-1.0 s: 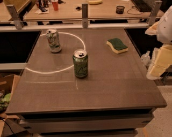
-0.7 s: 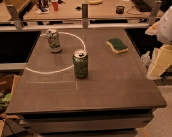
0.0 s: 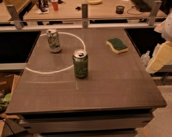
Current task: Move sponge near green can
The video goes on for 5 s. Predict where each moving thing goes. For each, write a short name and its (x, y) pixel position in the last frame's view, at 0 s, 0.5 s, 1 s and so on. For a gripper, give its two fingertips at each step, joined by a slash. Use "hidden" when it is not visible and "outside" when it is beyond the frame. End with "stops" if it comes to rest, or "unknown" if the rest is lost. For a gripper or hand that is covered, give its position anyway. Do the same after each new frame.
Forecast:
robot gripper: (149, 71)/(149, 65) (149, 63)/(149, 59) (145, 58)/(146, 55) (141, 54)/(142, 52) (137, 53)/(139, 51) (132, 53)/(134, 51) (122, 53)/(124, 51) (113, 54)/(115, 52) (107, 56)/(110, 54) (107, 55)/(110, 53) (110, 52)/(114, 48)

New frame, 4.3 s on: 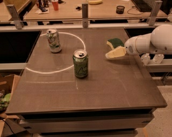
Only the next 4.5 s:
green and yellow sponge: (117, 45) (117, 45) (117, 44) (117, 43) (117, 38) (111, 40) (108, 49) (106, 51) (102, 55) (101, 59)
robot gripper: (106, 56)/(109, 54) (109, 53)/(113, 50) (112, 50)/(117, 45) (114, 47)/(121, 40) (115, 43)/(121, 36) (111, 46)/(116, 36) (109, 55)/(111, 44) (107, 57)/(109, 45) (104, 62)/(105, 49) (101, 66)/(102, 53)

